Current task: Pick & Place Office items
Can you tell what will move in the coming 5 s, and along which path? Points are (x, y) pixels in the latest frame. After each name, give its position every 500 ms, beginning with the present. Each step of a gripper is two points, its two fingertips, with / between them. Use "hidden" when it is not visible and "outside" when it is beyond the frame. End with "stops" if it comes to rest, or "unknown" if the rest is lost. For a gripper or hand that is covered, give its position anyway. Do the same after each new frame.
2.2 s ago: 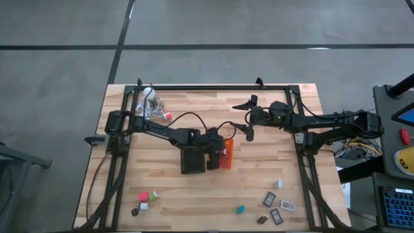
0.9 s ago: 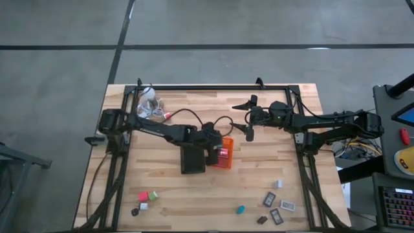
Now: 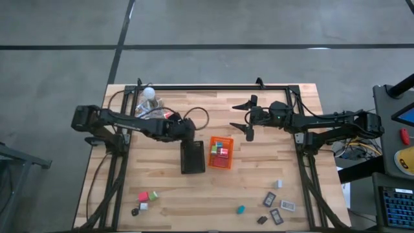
pink eraser with white sleeve: (168, 116) hidden hidden hidden hidden hidden hidden hidden hidden hidden (203, 130)
robot's left gripper: (189, 127)/(193, 134) (171, 111)/(177, 116) (166, 112)/(171, 117) (165, 112)/(170, 117) (166, 114)/(171, 119) (168, 115)/(170, 118) (169, 115)/(172, 119) (173, 115)/(175, 118) (182, 113)/(185, 118) (194, 118)/(196, 123) (206, 126)/(208, 132)

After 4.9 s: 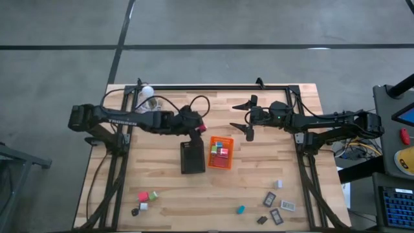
pink eraser with white sleeve: (201, 127) (209, 139) (217, 151) (220, 157) (219, 158) stops
robot's left gripper: (203, 124)/(205, 130) (215, 136)/(216, 142) (222, 150)/(222, 156) (221, 156)/(221, 161) (220, 158)/(220, 163) (219, 157)/(220, 164) (220, 156)/(221, 164) (218, 146)/(219, 154) (198, 123)/(205, 128) (176, 124)/(184, 126) (158, 127)/(166, 127)

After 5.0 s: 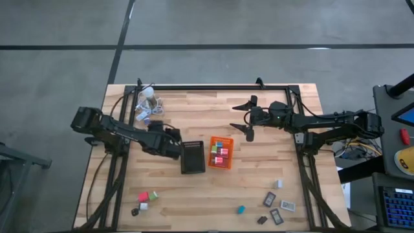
purple eraser with white sleeve: (147, 121) hidden hidden hidden hidden hidden hidden hidden hidden (157, 111) (169, 111)
robot's left gripper: (158, 127)/(166, 127) (148, 129)/(155, 128) (143, 127)/(150, 124) (144, 121)/(152, 120) (144, 123)/(151, 121) (145, 124)/(152, 122) (145, 124)/(152, 122) (146, 124)/(152, 122) (146, 124)/(151, 122) (152, 121)/(157, 120) (166, 113)/(171, 113)

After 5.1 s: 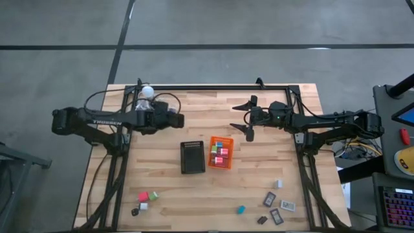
purple eraser with white sleeve: (171, 111) (189, 124) (207, 137) (217, 144) (217, 144) (217, 144) (219, 144) (223, 144) stops
robot's left gripper: (171, 112)/(176, 113) (191, 120)/(195, 124) (208, 139)/(209, 145) (216, 143)/(217, 149) (216, 143)/(217, 148) (215, 143)/(216, 148) (215, 142)/(216, 149) (215, 141)/(216, 150) (216, 139)/(218, 149) (215, 131)/(219, 140) (198, 144)/(203, 153)

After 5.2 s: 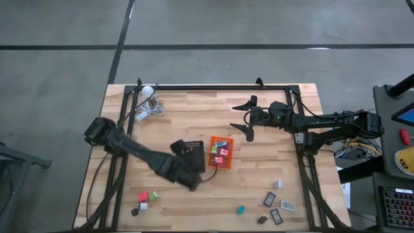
robot's left gripper: (193, 151)/(198, 161) (189, 162)/(195, 172) (193, 167)/(197, 177) (184, 186)/(188, 197) (160, 200)/(165, 210) (153, 195)/(158, 205) (152, 191)/(156, 200) stops

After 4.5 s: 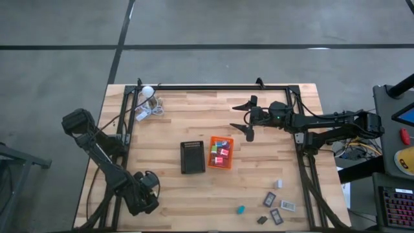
green eraser with white sleeve: (153, 195) (153, 195) (154, 194) (158, 192) (162, 190) (169, 184) (189, 168) (203, 157) (216, 147) (221, 143) (220, 144)
robot's left gripper: (153, 191)/(157, 199) (153, 192)/(157, 199) (152, 191)/(156, 197) (153, 192)/(156, 196) (154, 195)/(157, 199) (169, 180)/(172, 186) (187, 163)/(190, 168) (211, 159)/(213, 165) (219, 145)/(221, 150) stops

